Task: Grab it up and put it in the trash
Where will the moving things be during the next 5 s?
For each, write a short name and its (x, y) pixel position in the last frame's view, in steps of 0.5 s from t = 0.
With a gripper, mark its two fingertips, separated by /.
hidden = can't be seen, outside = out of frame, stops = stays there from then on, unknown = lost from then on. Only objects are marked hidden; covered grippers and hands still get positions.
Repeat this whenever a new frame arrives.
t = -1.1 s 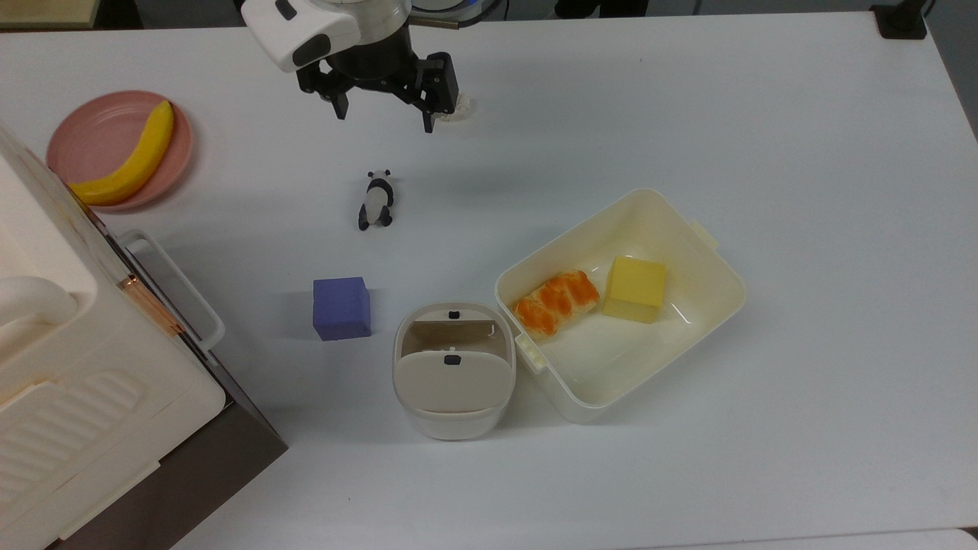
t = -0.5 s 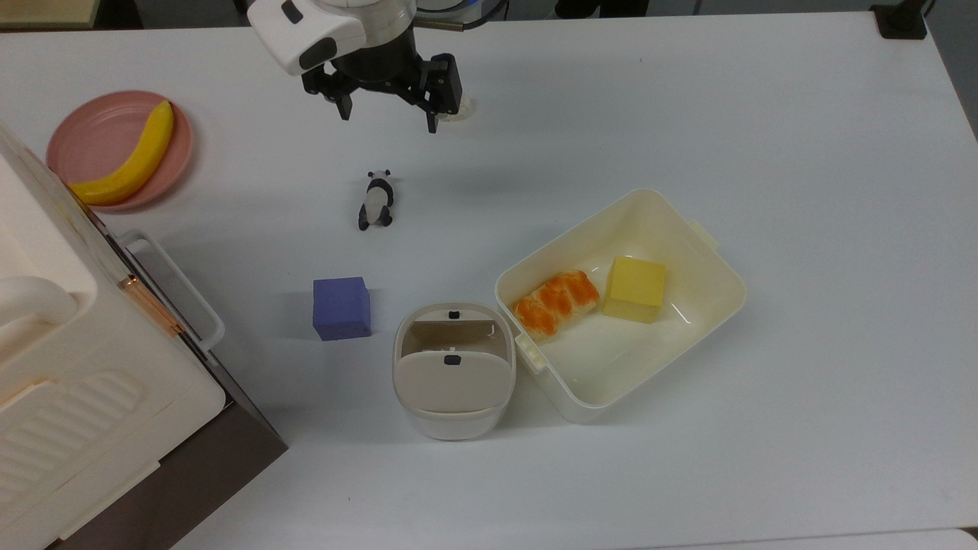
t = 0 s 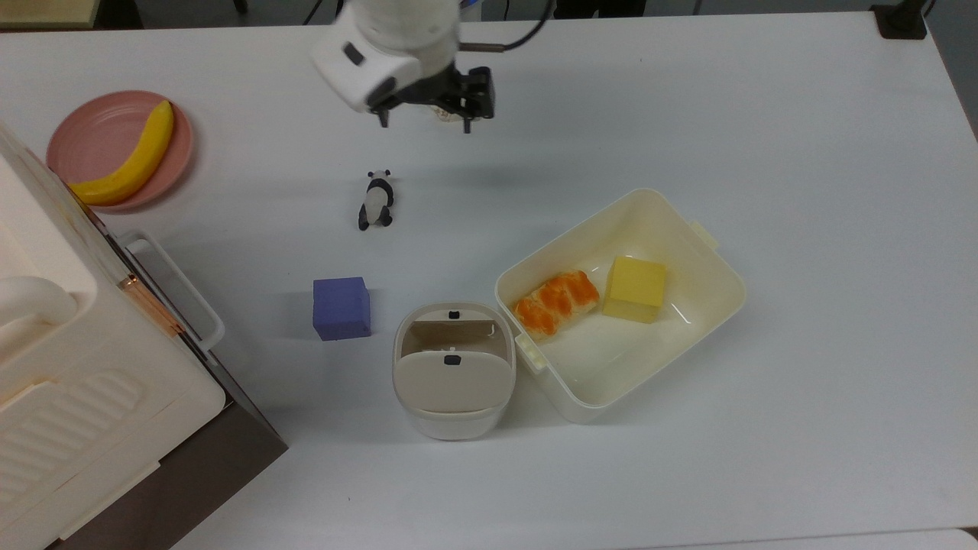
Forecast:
gripper: (387, 120)/(463, 125) (441, 118)/(508, 114) (461, 124)/(520, 114) (463, 126)/(513, 114) (449, 129)/(497, 115) (444, 125)/(478, 111) (453, 111)/(460, 108) (434, 109)/(462, 97) (414, 92)/(466, 69) (416, 90)/(463, 69) (424, 91)/(455, 77)

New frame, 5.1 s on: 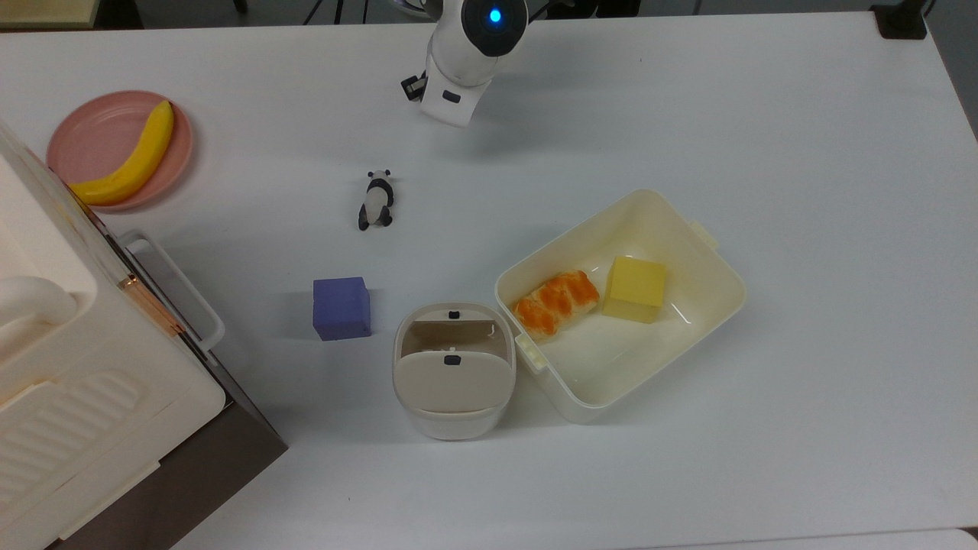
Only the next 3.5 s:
crumpled white tissue: hidden hidden (440, 145) (432, 238) (405, 307) hidden hidden (443, 348)
gripper: (427, 91)/(452, 79) (436, 98)/(445, 95) (435, 112)/(447, 109) (436, 252)/(448, 253) (403, 305)/(420, 308) (372, 302)/(452, 324) (396, 242)/(472, 260) (369, 127)/(447, 138)

